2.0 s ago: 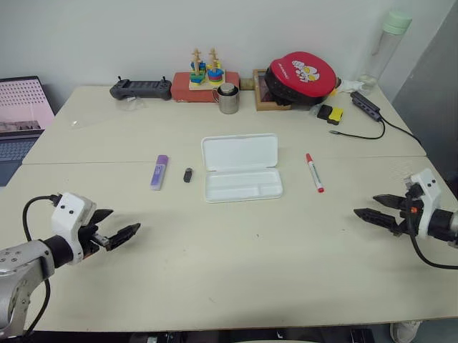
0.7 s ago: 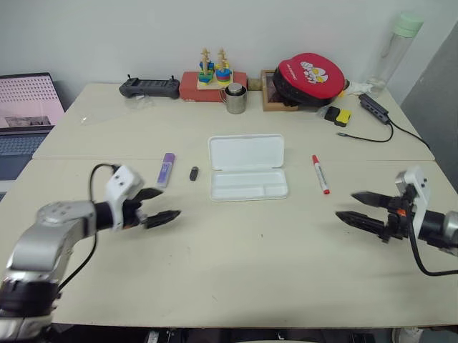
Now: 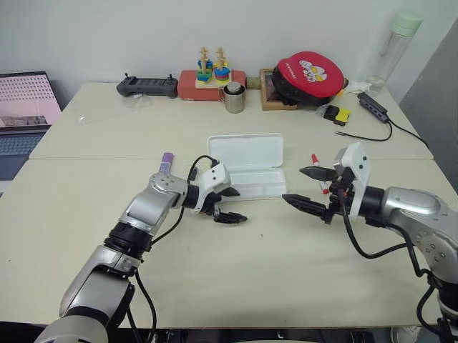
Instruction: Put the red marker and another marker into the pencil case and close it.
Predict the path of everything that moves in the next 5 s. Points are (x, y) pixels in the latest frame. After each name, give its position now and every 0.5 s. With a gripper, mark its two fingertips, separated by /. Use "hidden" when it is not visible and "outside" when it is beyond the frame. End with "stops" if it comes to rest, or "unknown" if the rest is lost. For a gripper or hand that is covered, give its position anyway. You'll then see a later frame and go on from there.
white plastic pencil case: (248, 167) (251, 169) (237, 190) (234, 199) (233, 200) (230, 201) stops
red and white marker: (321, 174) (321, 174) (321, 174) (321, 174) (321, 174) (317, 173) (303, 141) (235, 190) (232, 210) (233, 209) (233, 214)
purple highlighter marker: (165, 170) (165, 170) (165, 170) (165, 170) (165, 170) (162, 171) (156, 173) (164, 170) (159, 171) stops
left gripper: (240, 194)/(248, 219) (246, 195)/(250, 203) (235, 220)/(238, 225) (234, 228)/(236, 237) (252, 173)/(260, 199) (256, 154)/(271, 183) (246, 157)/(261, 186) (174, 176)/(193, 199) (170, 171)/(192, 193) (131, 166)/(158, 169) (146, 179)/(169, 180)
right gripper: (299, 170)/(281, 196) (301, 171)/(281, 195) (307, 172)/(288, 198) (313, 169)/(292, 190) (319, 176)/(300, 182) (320, 180)/(307, 184) (313, 153)/(308, 157) (252, 187)/(250, 195) (241, 201)/(243, 210) (222, 141)/(219, 179) (219, 131)/(213, 170)

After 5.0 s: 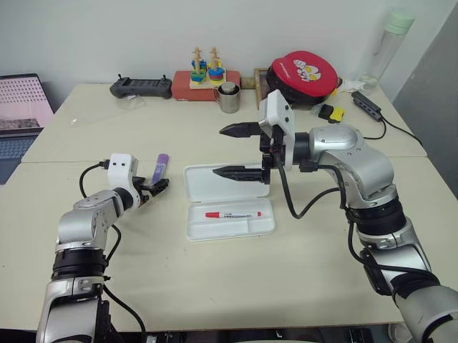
purple highlighter marker: (159, 171) (157, 170) (202, 202) (216, 229) stops
left gripper: (146, 179)/(169, 180) (151, 179)/(161, 179) (189, 201)/(195, 212) (203, 224)/(205, 239) (202, 219)/(205, 234) (196, 202)/(201, 220) (143, 134)/(166, 138) (156, 159)/(179, 164) (172, 168)/(189, 178) (181, 170)/(188, 177) (207, 178)/(211, 183)
right gripper: (219, 131)/(213, 170) (222, 131)/(214, 169) (248, 142)/(243, 180) (255, 163)/(251, 203) (256, 173)/(252, 212) (255, 166)/(250, 205) (247, 140)/(238, 178) (240, 132)/(229, 170) (237, 130)/(225, 168) (237, 130)/(223, 167) (251, 139)/(239, 175)

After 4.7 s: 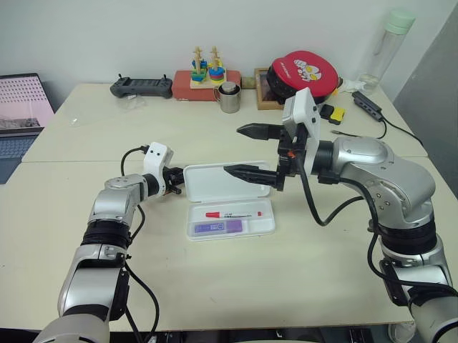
white plastic pencil case: (229, 201) (229, 200) (229, 199) (230, 199) (231, 199) (229, 200) (228, 200) (227, 203) (226, 211) (228, 214) (231, 217)
small black USB drive: hidden hidden (252, 206) (258, 215) (261, 221) (259, 223) (257, 225) (255, 225) (255, 226) hidden hidden
left gripper: (184, 171)/(188, 176) (222, 183)/(226, 188) (253, 205)/(254, 209) (259, 214)/(261, 219) (257, 212)/(260, 222) (223, 188)/(234, 201) (190, 163)/(207, 180) (171, 174)/(189, 191) (168, 181)/(185, 198) (168, 180)/(186, 197) (168, 179)/(187, 195)
right gripper: (236, 130)/(223, 167) (261, 144)/(250, 180) (278, 164)/(268, 199) (276, 168)/(265, 203) (273, 167)/(262, 199) (266, 146)/(258, 168) (259, 126)/(253, 136) (244, 149)/(242, 153) (234, 176)/(234, 180) (240, 189)/(240, 193) (245, 203)/(245, 206)

